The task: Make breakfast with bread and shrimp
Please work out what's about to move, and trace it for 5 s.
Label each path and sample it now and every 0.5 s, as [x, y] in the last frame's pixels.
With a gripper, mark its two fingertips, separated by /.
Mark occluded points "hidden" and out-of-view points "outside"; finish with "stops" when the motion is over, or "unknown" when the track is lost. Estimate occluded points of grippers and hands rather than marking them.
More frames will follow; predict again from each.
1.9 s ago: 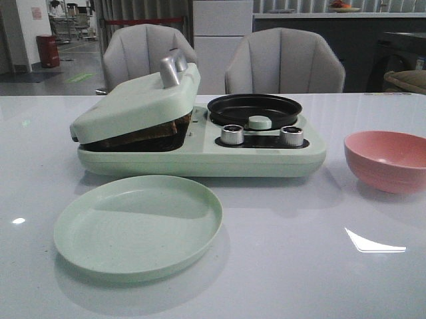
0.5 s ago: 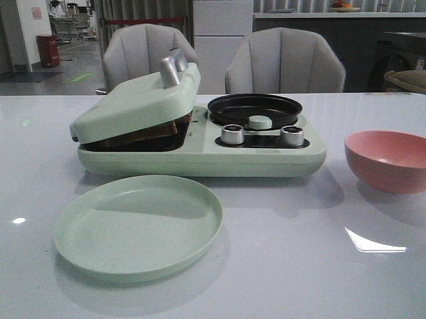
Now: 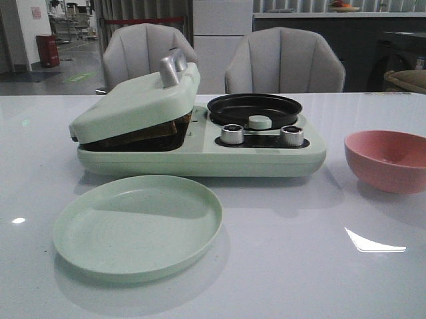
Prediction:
pink bowl: [392, 161] [392, 161] [390, 154] [353, 84] [302, 15] [276, 35] [260, 46] [256, 39] [256, 28] [261, 17] [314, 40]
shrimp: hidden hidden hidden hidden [287, 19] [264, 52] [251, 71] [250, 68] [248, 86] [246, 108] [246, 108]
shrimp: hidden hidden hidden hidden [292, 24] [271, 57] [259, 76] [262, 72] [266, 91] [270, 114] [270, 114]
robot's right gripper: outside [423, 151]/outside [425, 165]/outside [409, 128]/[422, 132] [325, 13]/[336, 16] [295, 36]/[305, 38] [287, 34]/[297, 32] [279, 14]/[290, 8] [269, 19]/[278, 9] outside outside/[332, 1]

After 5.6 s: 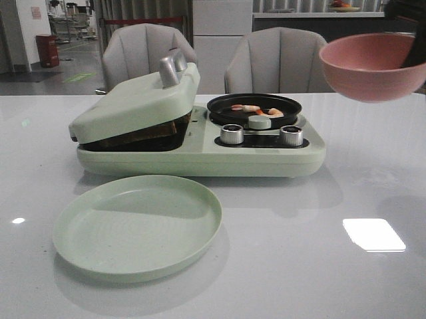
pink bowl: [375, 67] [396, 125] [391, 157] [384, 165] stops
robot's right gripper: [409, 70]/[423, 74] outside [422, 162]/outside [418, 142]/outside outside outside stops

